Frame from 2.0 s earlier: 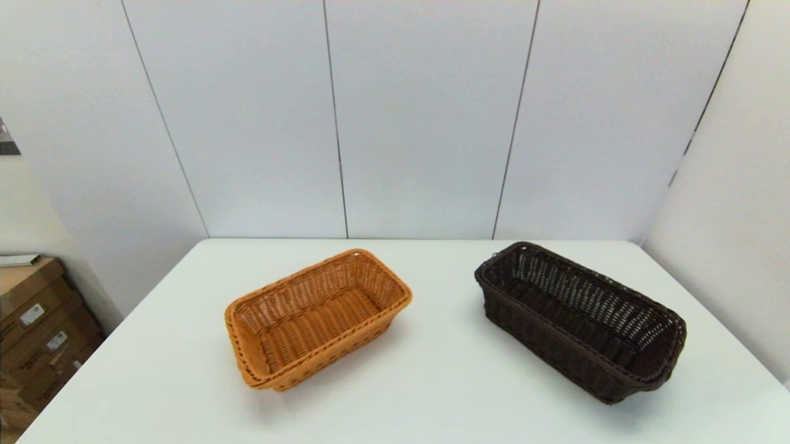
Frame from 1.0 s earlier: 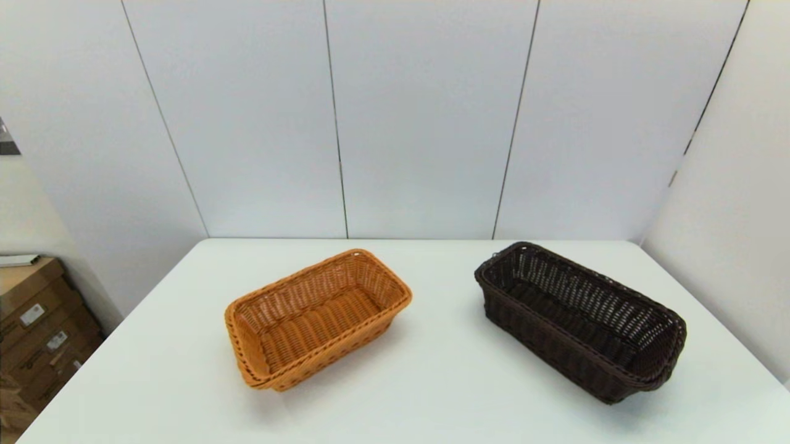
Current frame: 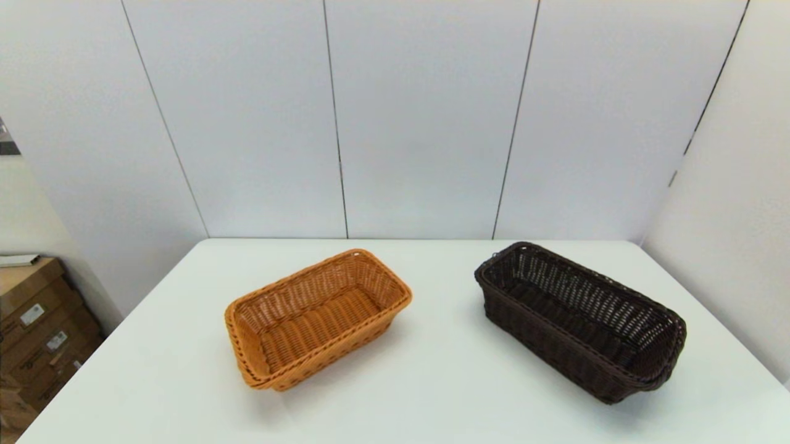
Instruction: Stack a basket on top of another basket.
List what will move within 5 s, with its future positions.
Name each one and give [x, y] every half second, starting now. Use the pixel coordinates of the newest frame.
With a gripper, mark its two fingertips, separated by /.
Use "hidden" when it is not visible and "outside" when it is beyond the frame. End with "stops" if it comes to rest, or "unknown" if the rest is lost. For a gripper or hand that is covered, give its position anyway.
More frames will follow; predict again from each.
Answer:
robot's left gripper: outside outside [53, 203]/[142, 165] [177, 293]/[249, 251] [195, 352]/[266, 308] [206, 369]/[270, 327] [225, 380]/[282, 343] [230, 382]/[285, 347] [248, 367]/[271, 351] [256, 360]/[264, 355] [246, 336]/[253, 331]

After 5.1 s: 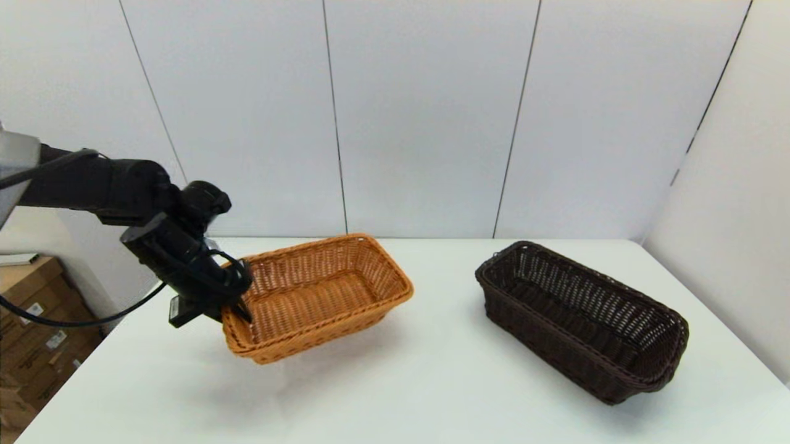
orange wicker basket: [317, 297] [313, 262] [314, 256] [341, 283] [385, 302] [390, 319] [390, 332] stops
robot's left gripper: [241, 325]/[248, 320] [233, 287]/[241, 283] [232, 272]/[239, 269] [273, 287]/[279, 286] [312, 310]/[318, 308] [318, 325]/[324, 324] [319, 336]/[325, 334] [318, 337]/[325, 335] [306, 339]/[336, 330] [278, 296]/[317, 281] [174, 207]/[228, 179]

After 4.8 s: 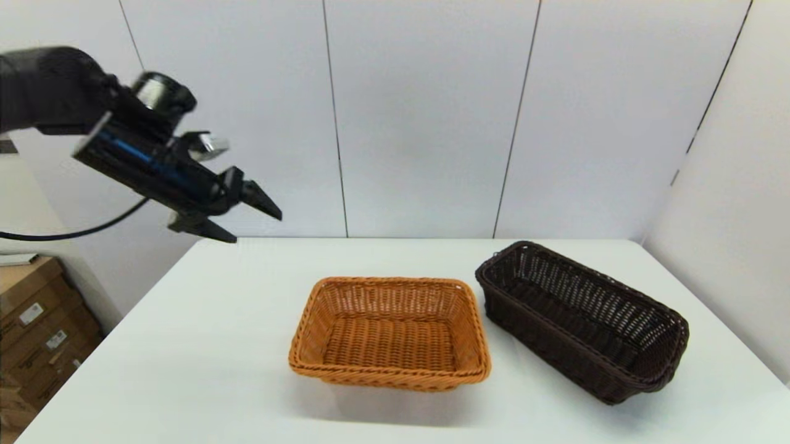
robot's left gripper: [234, 239]/[278, 217] [8, 193]/[87, 152] outside outside outside outside outside stops

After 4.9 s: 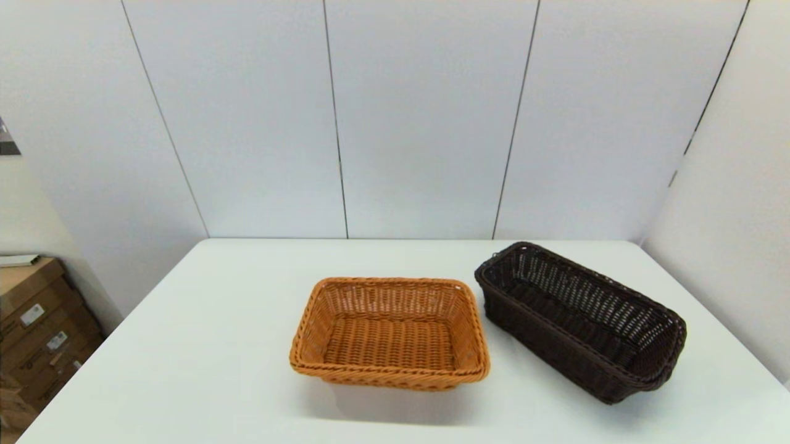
dark brown wicker basket: [580, 321] [580, 321] [580, 321] [580, 321] [580, 321] [580, 321] [580, 321] [580, 321] [580, 321] [581, 319] [587, 301]
robot's right gripper: outside outside outside outside [682, 234]/[773, 258] [656, 297]/[741, 337] [634, 335]/[712, 383] [620, 347]/[688, 397] [612, 348]/[674, 395] [635, 359]/[662, 379] [643, 366]/[651, 372]

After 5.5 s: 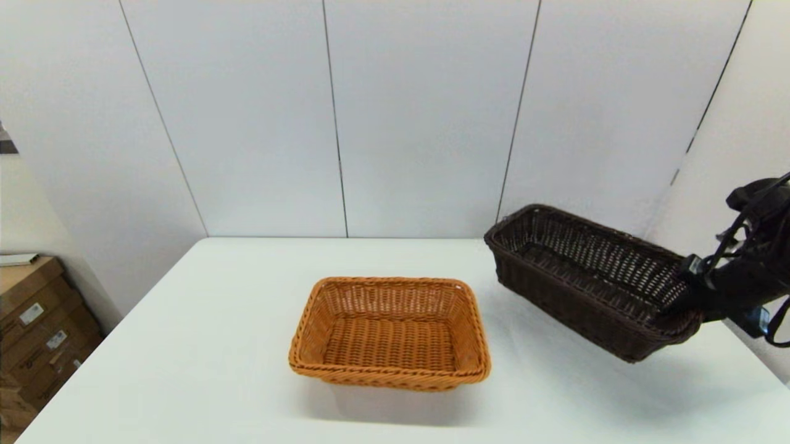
dark brown wicker basket: [594, 281] [609, 263] [625, 244] [541, 250] [458, 257] [402, 275] [373, 294] [364, 286] [377, 288] [383, 295] [385, 302]
robot's right gripper: [664, 318]/[671, 325] [696, 279]/[704, 285] [698, 260]/[705, 264] [626, 259]/[632, 261] [536, 257]/[543, 259] [484, 276]/[491, 277] [459, 297]/[467, 299] [448, 290]/[456, 291] [455, 289]/[462, 291] [461, 294]/[468, 295] [461, 302]/[468, 303]

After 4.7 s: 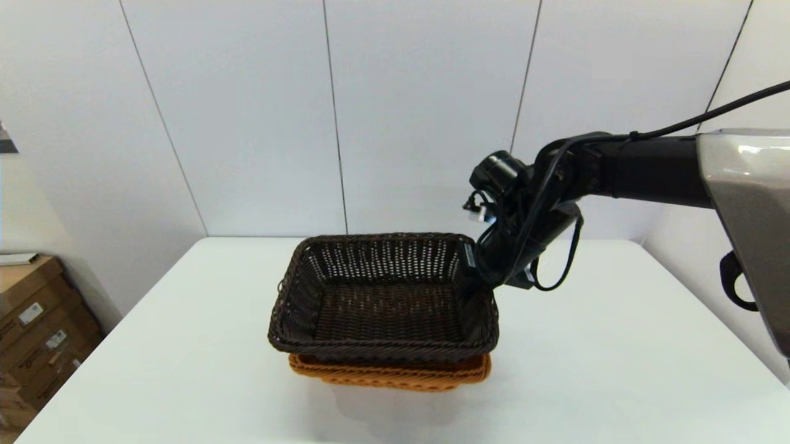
robot's right gripper: [461, 297]/[468, 299] [461, 303]/[468, 304] [460, 307]/[467, 308] [455, 307]/[472, 310] [454, 290]/[492, 296] [470, 267]/[517, 273] [515, 222]/[573, 226] [601, 176]/[678, 178] outside outside outside

